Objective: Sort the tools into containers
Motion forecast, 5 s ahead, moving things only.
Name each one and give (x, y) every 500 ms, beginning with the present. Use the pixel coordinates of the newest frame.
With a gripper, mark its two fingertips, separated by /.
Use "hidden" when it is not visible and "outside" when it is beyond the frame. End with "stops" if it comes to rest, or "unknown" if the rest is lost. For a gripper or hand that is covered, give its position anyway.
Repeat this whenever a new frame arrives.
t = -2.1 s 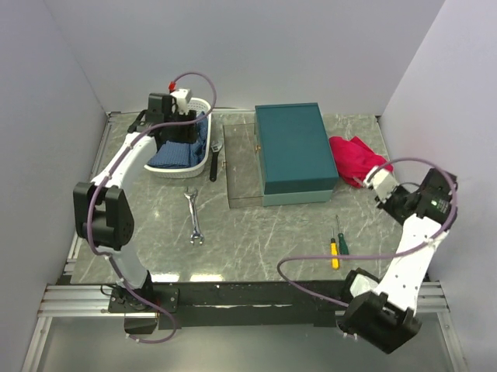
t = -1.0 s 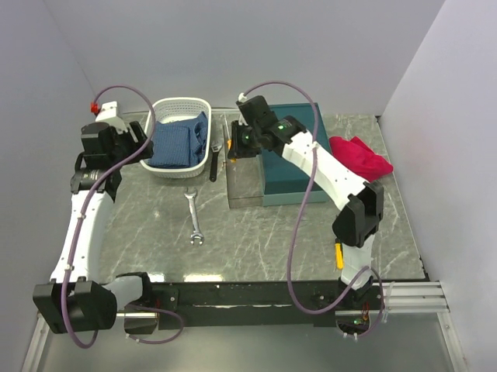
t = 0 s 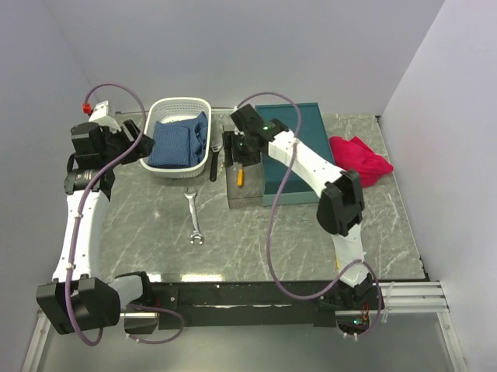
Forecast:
orange-handled screwdriver: (241, 170) (241, 170) (241, 170) (241, 170) (241, 170) (241, 170) (241, 170) (241, 170) (241, 170) hidden (253, 164)
green-handled screwdriver: hidden (342, 237) (342, 237) (343, 237) (346, 236) hidden hidden (242, 159) (236, 172) (231, 182) (231, 182)
robot's left gripper: (135, 146)/(153, 140) (185, 143)/(199, 144) (192, 142)/(206, 141) (190, 142)/(205, 141) (190, 141)/(205, 139) (192, 138)/(207, 137) (165, 125)/(182, 122) (150, 132)/(168, 128) (148, 131)/(163, 127) (167, 127)/(179, 126) (181, 129)/(193, 128)
robot's right gripper: (225, 166)/(243, 165) (313, 148)/(335, 142) (338, 237)/(354, 222) (344, 252)/(357, 240) (344, 248)/(352, 242) (363, 231)/(369, 226) (276, 163)/(280, 157) (237, 169)/(244, 168) (229, 175)/(247, 173) (275, 174)/(292, 163) (335, 239)/(348, 223)

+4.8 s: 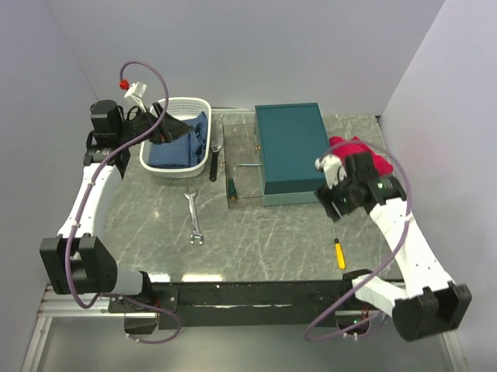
yellow-handled screwdriver: (339, 250) (339, 250) (339, 250) (341, 251) (296, 206) (237, 164) (240, 171) (245, 180) (241, 182) (238, 183) hidden
clear drawer of teal box: (248, 165) (248, 165) (248, 165) (248, 165) (248, 165) (248, 165) (248, 165) (248, 165) (248, 165) (248, 165) (258, 164)
robot's left gripper: (181, 128)/(192, 127) (181, 128)/(193, 127) (181, 131)/(194, 129) (180, 129)/(193, 127) (176, 128)/(190, 126) (157, 136)/(173, 133) (154, 140)/(169, 136) (183, 147)/(192, 145) (211, 141)/(211, 141) (221, 147)/(221, 147) (233, 155)/(233, 155)
robot's right gripper: (328, 214)/(345, 201) (338, 256)/(348, 243) (337, 255)/(345, 245) (341, 254)/(342, 253) (292, 207)/(293, 204) (235, 165)/(237, 163) (239, 173)/(243, 171) (234, 157)/(241, 153) (312, 113)/(312, 113) (318, 117)/(318, 117) (323, 127)/(323, 127)

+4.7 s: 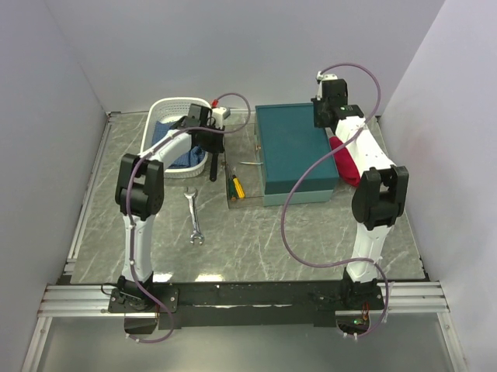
clear drawer of teal box: (248, 165) (265, 164) (278, 163) (282, 162) stops
black-handled adjustable wrench: (214, 161) (214, 161) (214, 161) (214, 161) (214, 161) (214, 161) (216, 166) (224, 178) (234, 185) stops
robot's left gripper: (224, 151)/(224, 151) (243, 155)/(243, 155) (255, 156)/(255, 156) (248, 155)/(257, 158) (219, 152)/(238, 157) (213, 160)/(231, 165) (215, 163)/(226, 165) (216, 188)/(216, 188) (217, 181)/(230, 185) (223, 172)/(240, 175) (232, 169)/(237, 170)
robot's right gripper: (321, 121)/(321, 121) (323, 127)/(323, 127) (322, 130)/(322, 130) (324, 130)/(324, 130) (317, 129)/(329, 126) (303, 131)/(314, 129) (303, 132)/(315, 130) (303, 132)/(314, 130) (296, 127)/(308, 124) (297, 130)/(309, 128) (298, 131)/(310, 128)

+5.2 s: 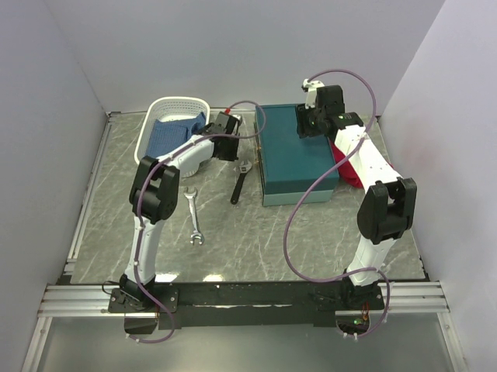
black-handled adjustable wrench: (241, 182) (241, 182) (241, 182) (239, 180) (233, 182) (226, 183) (224, 184) (235, 155) (249, 130) (277, 134) (298, 140)
robot's left gripper: (234, 161)/(234, 161) (228, 172)/(236, 172) (240, 170)/(251, 171) (242, 166)/(250, 167) (229, 175)/(237, 176) (228, 176)/(232, 177) (228, 179)/(229, 179) (230, 171)/(230, 171) (253, 120)/(253, 120) (289, 121)/(289, 121) (295, 135)/(302, 131)
robot's right gripper: (298, 131)/(310, 128) (297, 129)/(308, 126) (295, 134)/(307, 130) (298, 136)/(310, 131) (298, 138)/(310, 134) (294, 139)/(306, 134) (293, 139)/(305, 134) (294, 136)/(306, 131) (311, 119)/(328, 115) (326, 125)/(343, 122) (331, 129)/(348, 127)

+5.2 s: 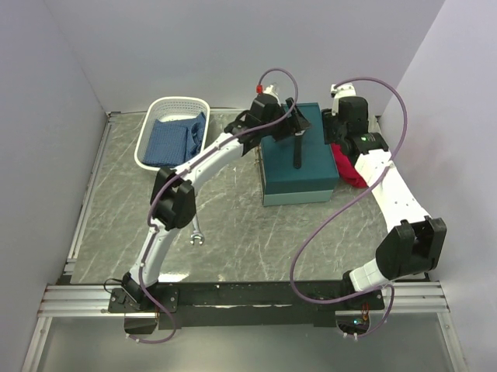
silver open-end wrench: (194, 216) (194, 216) (194, 216) (195, 216) (200, 212) (221, 181) (253, 129) (270, 135) (277, 144) stops
robot's left gripper: (293, 132)/(310, 124) (210, 130)/(231, 127) (178, 199)/(195, 196) (188, 211)/(200, 210) (200, 211)/(200, 211) (220, 177)/(221, 177) (261, 117)/(261, 117) (286, 135)/(287, 135) (275, 136)/(292, 130) (251, 95)/(277, 98) (161, 115)/(186, 111)
robot's right gripper: (330, 132)/(347, 129) (318, 137)/(334, 133) (302, 144)/(318, 139) (294, 145)/(310, 139) (295, 142)/(311, 136) (301, 136)/(318, 129) (312, 139)/(329, 132) (312, 144)/(329, 138) (311, 146)/(328, 140) (321, 129)/(348, 124) (338, 146)/(367, 144)

